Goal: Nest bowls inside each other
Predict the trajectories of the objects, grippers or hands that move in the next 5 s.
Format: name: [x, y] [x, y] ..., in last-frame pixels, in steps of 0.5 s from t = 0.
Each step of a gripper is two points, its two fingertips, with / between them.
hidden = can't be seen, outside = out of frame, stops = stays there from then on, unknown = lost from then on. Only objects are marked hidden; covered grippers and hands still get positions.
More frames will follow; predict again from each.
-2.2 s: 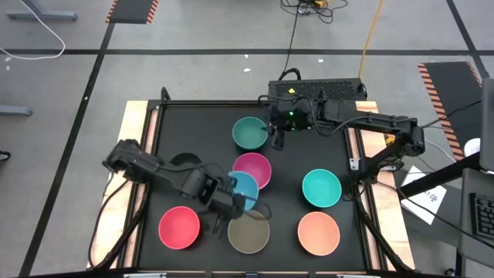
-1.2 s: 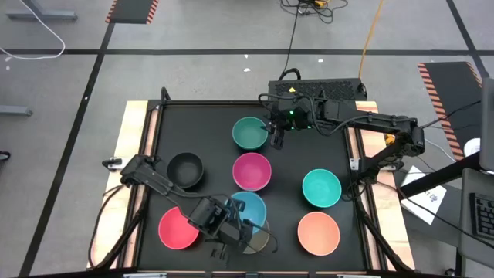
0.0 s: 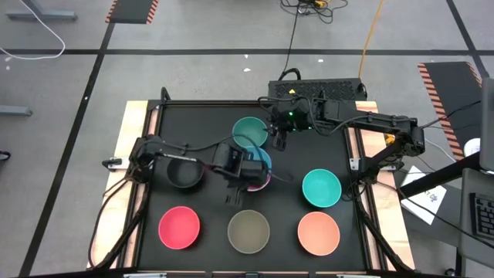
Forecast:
left gripper: [249, 170]/[247, 173] [249, 171]/[247, 174] [250, 171]/[247, 174] [251, 172]/[248, 175] [252, 169]/[248, 177] [253, 162]/[248, 181] [252, 158]/[247, 180] [251, 154]/[246, 178] [249, 157]/[242, 181] [239, 154]/[232, 180] [230, 136]/[228, 159]
right gripper: [266, 114]/[264, 130] [266, 114]/[264, 130] [266, 114]/[264, 130] [266, 114]/[264, 130] [266, 114]/[264, 130] [266, 114]/[264, 130] [269, 117]/[268, 131] [272, 119]/[272, 133] [273, 114]/[272, 127] [284, 111]/[280, 125] [298, 103]/[293, 114]

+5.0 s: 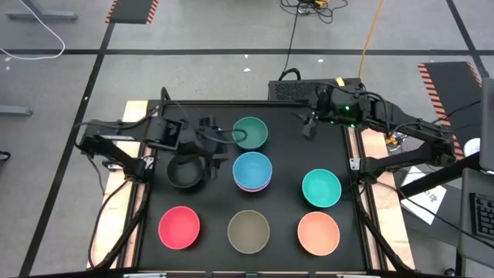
left gripper: [230, 136]/[228, 159] [207, 128]/[208, 148] [203, 132]/[205, 151] [200, 134]/[202, 153] [198, 133]/[201, 151] [198, 134]/[200, 152] [198, 135]/[198, 154] [194, 136]/[191, 155] stops
right gripper: [298, 103]/[293, 114] [304, 109]/[299, 121] [312, 123]/[308, 140] [317, 139]/[314, 160] [311, 157]/[312, 178] [312, 165]/[315, 186] [312, 173]/[318, 193] [312, 175]/[318, 195] [312, 179]/[318, 197] [313, 183]/[318, 197] [316, 188]/[318, 193]

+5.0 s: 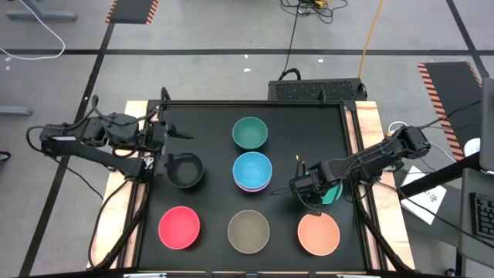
turquoise bowl: [323, 186] [315, 173] [315, 168] [310, 159] [304, 153] [293, 150] [280, 149] [273, 154] [260, 157] [256, 160] [255, 164]
right gripper: [316, 188]/[318, 193] [313, 180]/[314, 184] [313, 176]/[315, 180] [311, 169]/[313, 173] [308, 164]/[309, 168] [300, 161]/[302, 165] [289, 159]/[290, 163] [281, 161]/[283, 165] [269, 164]/[270, 167] [265, 166]/[266, 170] [263, 168]/[264, 172]

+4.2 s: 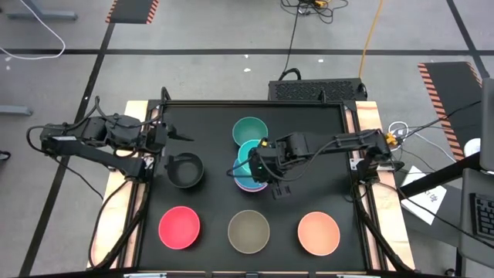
left gripper: [194, 140]/[191, 159] [194, 141]/[191, 160] [193, 142]/[190, 161] [193, 143]/[189, 162] [193, 143]/[189, 162] [194, 143]/[189, 162] [189, 134]/[186, 154] [174, 133]/[175, 150] [172, 139]/[173, 154] [181, 149]/[178, 165] [185, 156]/[180, 171]
right gripper: [266, 164]/[267, 168] [264, 167]/[265, 171] [262, 169]/[264, 173] [260, 170]/[262, 175] [258, 165]/[263, 178] [259, 159]/[265, 178] [265, 151]/[268, 169] [273, 150]/[274, 164] [278, 151]/[279, 162] stops

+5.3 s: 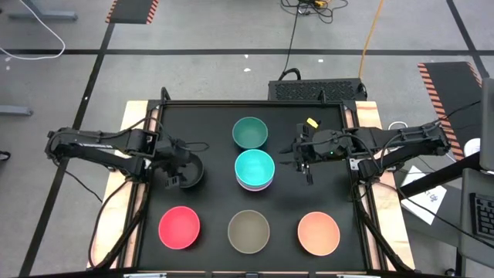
black bowl: [185, 170] [185, 170] [185, 170] [185, 170] [185, 169] [185, 166] [193, 159] [201, 149] [208, 139] [217, 136] [227, 140]
left gripper: [187, 156]/[181, 172] [188, 157]/[182, 174] [190, 158]/[183, 176] [191, 160]/[185, 177] [191, 164]/[188, 176] [192, 165]/[189, 170] [192, 162]/[190, 166] [196, 156]/[194, 160] [202, 148]/[200, 152] [210, 146]/[209, 150] [219, 149]/[218, 153]

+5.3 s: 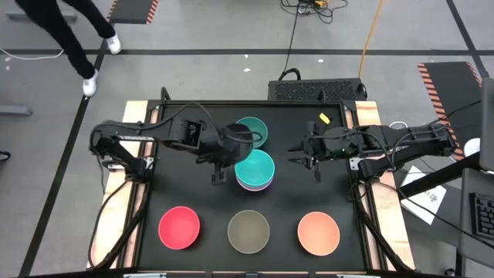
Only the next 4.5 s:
turquoise bowl: [254, 168] [254, 168] [254, 168] [257, 169] [263, 171] stops
black bowl: [235, 143] [248, 150] [251, 156] [258, 168] [264, 170] stops
left gripper: [227, 152]/[225, 156] [240, 158]/[238, 162] [245, 163]/[243, 167] [252, 172]/[250, 176] [259, 174]/[255, 181] [253, 170]/[248, 183] [248, 165]/[241, 185] [241, 161]/[233, 185] [227, 158]/[222, 180] [213, 154]/[211, 176]
right gripper: [288, 150]/[288, 160] [292, 148]/[292, 157] [298, 147]/[298, 156] [298, 145]/[297, 154] [299, 144]/[298, 153] [301, 142]/[301, 152] [304, 141]/[304, 150] [307, 141]/[308, 150] [313, 147]/[314, 157] [319, 153]/[321, 163]

